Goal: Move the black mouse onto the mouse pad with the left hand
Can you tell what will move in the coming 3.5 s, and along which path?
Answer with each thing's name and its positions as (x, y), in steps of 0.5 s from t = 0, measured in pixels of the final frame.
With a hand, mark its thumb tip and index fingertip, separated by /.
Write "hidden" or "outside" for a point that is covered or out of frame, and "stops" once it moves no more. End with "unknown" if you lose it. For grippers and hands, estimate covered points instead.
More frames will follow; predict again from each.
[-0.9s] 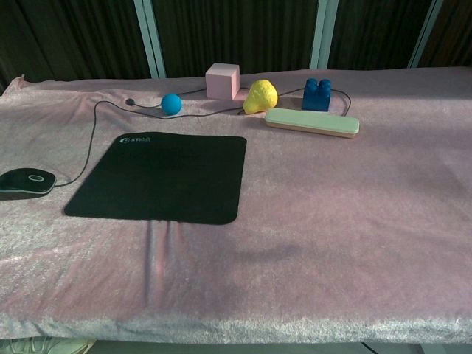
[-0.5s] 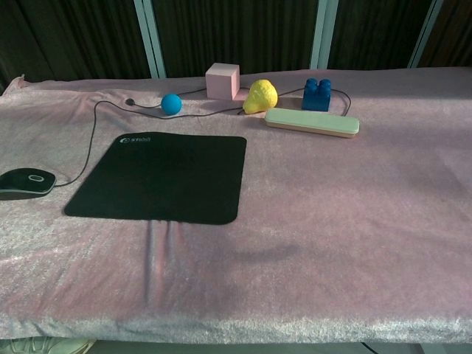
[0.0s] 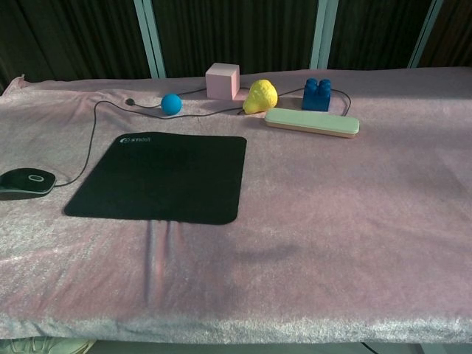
black wired mouse: (24, 184) (24, 184) (23, 184) (25, 182) (70, 168) (158, 177) (174, 180) (169, 177)
left robot hand: outside (21, 201)/(42, 150) (38, 200)/(57, 158) (37, 196)/(53, 168) (80, 186)/(98, 157) (166, 200)/(188, 167) (175, 201)/(209, 150) (150, 192)/(190, 125)

